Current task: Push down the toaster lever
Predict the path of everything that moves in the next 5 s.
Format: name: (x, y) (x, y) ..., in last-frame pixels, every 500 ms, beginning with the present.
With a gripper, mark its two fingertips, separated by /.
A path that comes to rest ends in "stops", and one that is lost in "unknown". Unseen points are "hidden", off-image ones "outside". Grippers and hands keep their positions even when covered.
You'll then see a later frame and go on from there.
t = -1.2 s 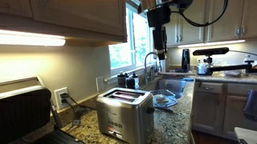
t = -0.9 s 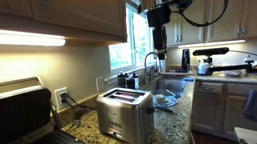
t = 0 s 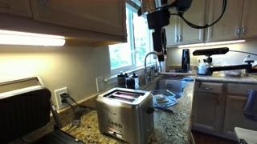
gripper: (164, 55)/(161, 61) (169, 65)/(165, 71) (172, 78)/(165, 84) (172, 82)/(166, 89) (172, 83)/(166, 90) (166, 91)/(159, 99) (162, 102)/(158, 106) (158, 107)/(158, 107) (156, 112)/(155, 113) (151, 111)/(151, 111) (152, 113)/(152, 113)

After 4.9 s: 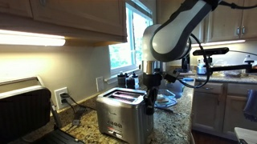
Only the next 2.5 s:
black toaster lever: (150, 112) (150, 119) (150, 120) stops
gripper: (152, 112)/(151, 112) (153, 119)/(153, 119) (153, 122)/(153, 122) (153, 121)/(152, 121) (150, 110)/(149, 111) (156, 99)/(153, 103)

